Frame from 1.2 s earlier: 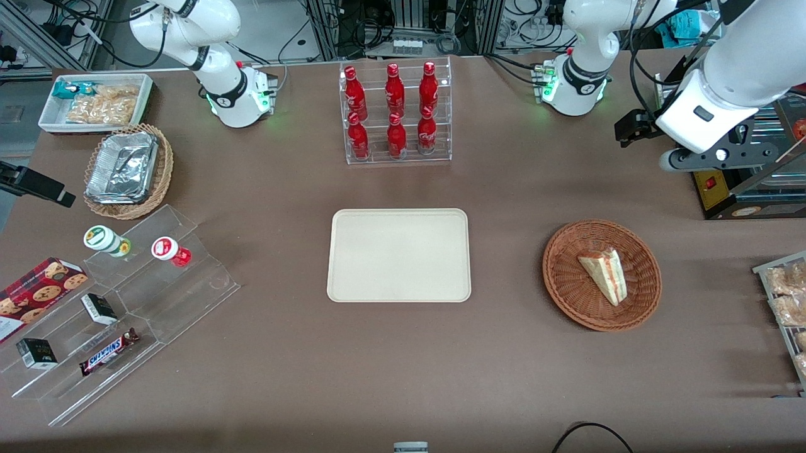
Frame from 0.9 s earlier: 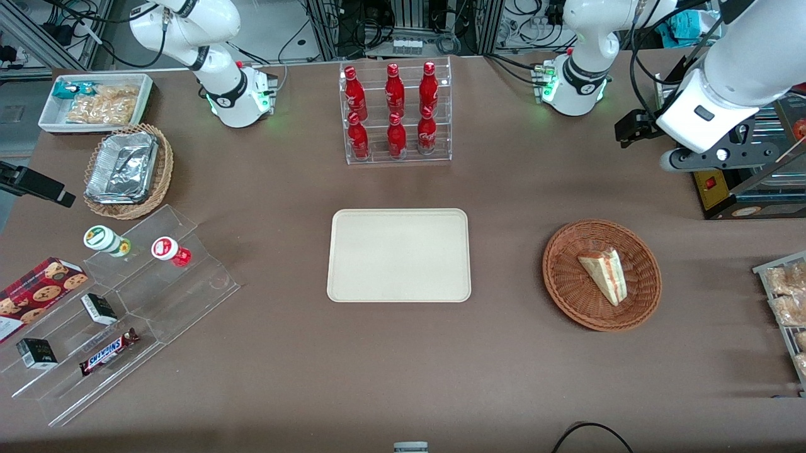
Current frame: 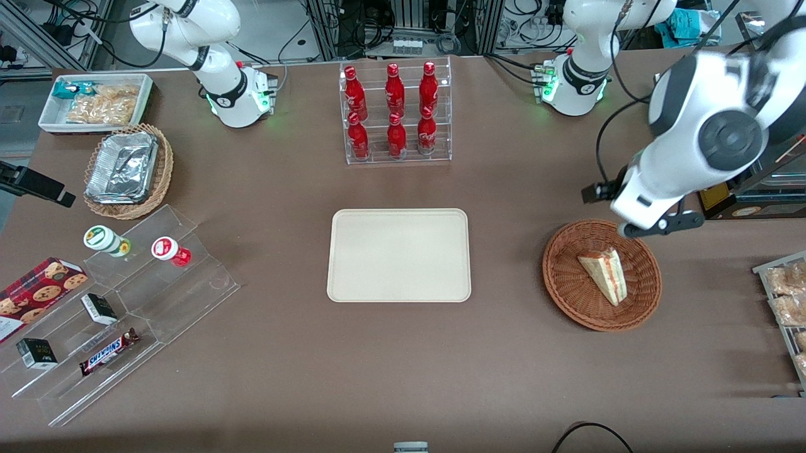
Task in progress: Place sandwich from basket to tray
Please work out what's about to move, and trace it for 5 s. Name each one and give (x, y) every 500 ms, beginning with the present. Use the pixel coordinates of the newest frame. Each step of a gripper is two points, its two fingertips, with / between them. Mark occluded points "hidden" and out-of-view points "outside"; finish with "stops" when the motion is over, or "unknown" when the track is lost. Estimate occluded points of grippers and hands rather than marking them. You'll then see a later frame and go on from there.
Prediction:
triangular sandwich: (604, 274) (604, 274) (604, 274) (564, 276) (525, 277) (458, 266) (400, 255) (393, 255) stops
gripper: (592, 200)/(635, 191) (583, 244)/(613, 225) (587, 267)/(614, 248) (596, 269)/(605, 262) (552, 264)/(558, 262) (445, 242)/(453, 242) (392, 234)/(404, 234) (390, 251)/(427, 247) (504, 225)/(552, 220) (637, 193)/(692, 187) (637, 169)/(692, 168)

